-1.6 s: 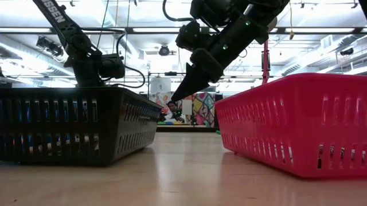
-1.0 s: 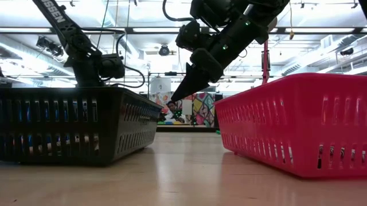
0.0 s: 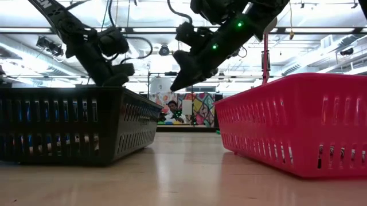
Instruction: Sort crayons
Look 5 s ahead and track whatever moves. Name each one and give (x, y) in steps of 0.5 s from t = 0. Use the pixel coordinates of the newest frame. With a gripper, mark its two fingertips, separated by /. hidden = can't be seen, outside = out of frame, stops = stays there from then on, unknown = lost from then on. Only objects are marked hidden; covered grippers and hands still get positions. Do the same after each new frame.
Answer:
pale crayon: hidden hidden hidden (166, 64) (172, 46) (174, 15) hidden hidden hidden hidden hidden
robot's left gripper: (128, 112)/(129, 112) (152, 93)/(153, 93) (161, 79)/(161, 79) (167, 63)/(167, 63) (172, 50)/(172, 50) (177, 14)/(176, 13) outside outside outside outside outside
robot's right gripper: (171, 89)/(173, 89) (172, 90)/(175, 90) (165, 69)/(171, 70) (162, 50)/(167, 52) (172, 30)/(176, 32) outside outside outside outside outside outside

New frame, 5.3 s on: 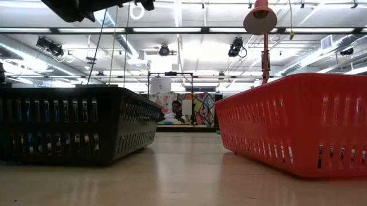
pale crayon: hidden hidden hidden (221, 0) (244, 44) hidden hidden hidden hidden hidden hidden
robot's left gripper: outside outside outside (149, 2)/outside (152, 6)/(150, 0) (150, 0)/outside (151, 7)/(150, 4) (138, 24)/(138, 21) (117, 75)/(118, 74) (110, 108)/(112, 108) (104, 124)/(104, 124)
robot's right gripper: outside outside outside outside (199, 47)/(200, 50) (250, 90)/(252, 92) (271, 110)/(275, 115) (239, 40)/(243, 49) (200, 22)/(203, 27) (170, 35)/(173, 39) (163, 56)/(165, 61)

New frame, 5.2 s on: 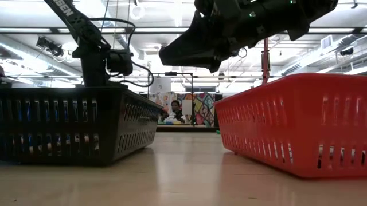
robot's left gripper: (102, 128)/(103, 129) (101, 131)/(102, 132) (96, 133)/(96, 133) (97, 131)/(98, 131) (106, 112)/(106, 113) (96, 116)/(100, 118) (93, 126)/(97, 128) (94, 126)/(97, 128) (94, 118)/(97, 120) (89, 128)/(90, 129) (95, 127)/(96, 128)
robot's right gripper: (160, 57)/(162, 61) (161, 56)/(163, 61) (161, 55)/(163, 60) (161, 55)/(163, 60) (160, 51)/(162, 56) (159, 44)/(160, 50) (157, 33)/(158, 40) stops

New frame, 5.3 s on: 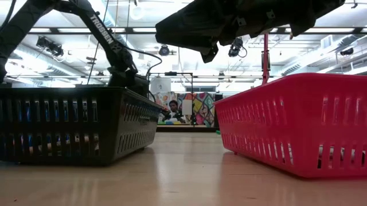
robot's left gripper: (98, 121)/(98, 123) (95, 124)/(96, 125) (99, 125)/(99, 129) (97, 127)/(98, 130) (93, 127)/(94, 129) (92, 121)/(91, 123) (76, 130)/(72, 133) (75, 133)/(74, 133) (76, 132)/(75, 133) (89, 120)/(88, 120) (127, 101)/(127, 100)
robot's right gripper: (157, 30)/(157, 37) (158, 27)/(158, 35) (158, 27)/(158, 35) (158, 27)/(158, 34) (159, 25)/(158, 33) (159, 23)/(159, 31) (159, 23)/(159, 31) (159, 23)/(159, 31) (159, 23)/(159, 31) (160, 34)/(161, 41) (167, 62)/(170, 65)

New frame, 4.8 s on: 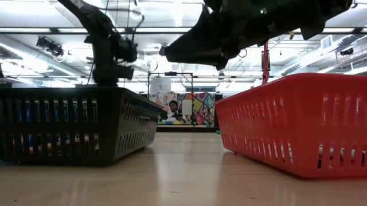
pale crayon: hidden hidden (178, 50) (183, 38) (187, 35) (202, 41) (245, 44) (302, 75) hidden hidden hidden
robot's left gripper: (108, 109)/(108, 109) (146, 92)/(146, 91) (168, 70)/(168, 69) (183, 47)/(183, 46) (186, 44)/(185, 42) (172, 64)/(169, 62) (161, 64)/(158, 64) (158, 46)/(158, 46) (156, 42)/(157, 42) (159, 43)/(159, 42) (136, 79)/(135, 77)
robot's right gripper: (165, 53)/(167, 57) (166, 69)/(171, 73) (174, 40)/(182, 46) (177, 27)/(184, 31) (180, 25)/(181, 26) (191, 35)/(192, 36) (217, 38)/(218, 41) (276, 79)/(278, 82) (285, 99)/(288, 101) (257, 69)/(264, 77) (213, 61)/(217, 63)

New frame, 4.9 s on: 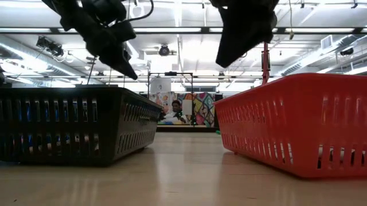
dark crayon: hidden hidden hidden hidden hidden hidden hidden (151, 73) (168, 37) (175, 12) (183, 1)
robot's left gripper: (137, 78)/(134, 76) (132, 88)/(133, 87) (111, 116)/(110, 117) (100, 129)/(97, 131) (104, 135)/(101, 136) (101, 138)/(101, 138) (107, 123)/(107, 123) (138, 87)/(138, 87) (166, 44)/(166, 44) (174, 18)/(173, 17) outside
robot's right gripper: (219, 65)/(224, 67) (184, 72)/(188, 74) (167, 54)/(170, 57) (159, 46)/(161, 50) (159, 45)/(161, 50) (159, 47)/(161, 51) (161, 51)/(164, 55) (166, 45)/(170, 48) (188, 8)/(192, 11) outside outside

